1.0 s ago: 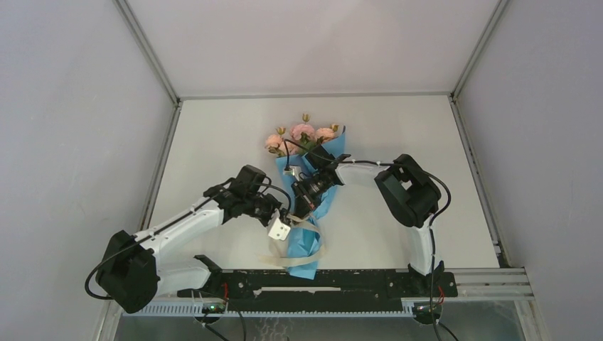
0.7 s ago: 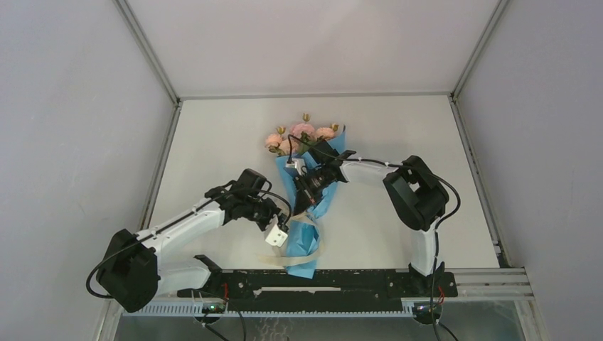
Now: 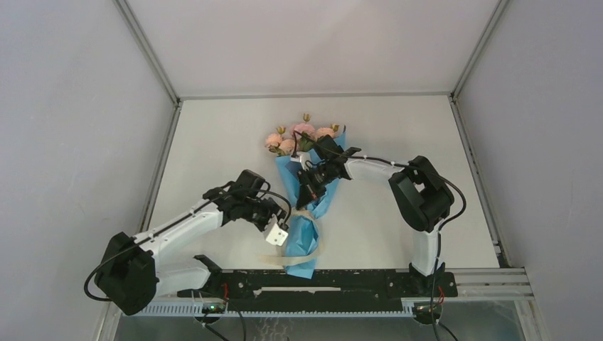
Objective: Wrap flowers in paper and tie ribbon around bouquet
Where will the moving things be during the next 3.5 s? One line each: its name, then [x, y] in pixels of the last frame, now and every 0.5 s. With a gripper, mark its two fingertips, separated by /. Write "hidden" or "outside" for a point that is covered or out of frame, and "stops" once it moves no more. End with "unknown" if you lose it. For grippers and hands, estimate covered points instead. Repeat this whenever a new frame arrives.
cream ribbon: [296, 240] [296, 239] [295, 237] [293, 234] [294, 228] [294, 220] [295, 218] [301, 216]
robot's left gripper: [286, 214]/[280, 224] [278, 194]/[277, 220] [287, 191]/[285, 204] [282, 199]/[282, 199] [267, 202]/[267, 202] [258, 199]/[258, 199] [257, 199]/[257, 199] [262, 207]/[262, 207]
robot's right gripper: [297, 208]/[297, 208] [297, 202]/[297, 202] [298, 202]/[298, 202] [307, 198]/[307, 198] [326, 207]/[326, 207] [335, 216]/[335, 216] [340, 218]/[340, 218] [343, 218]/[343, 218]

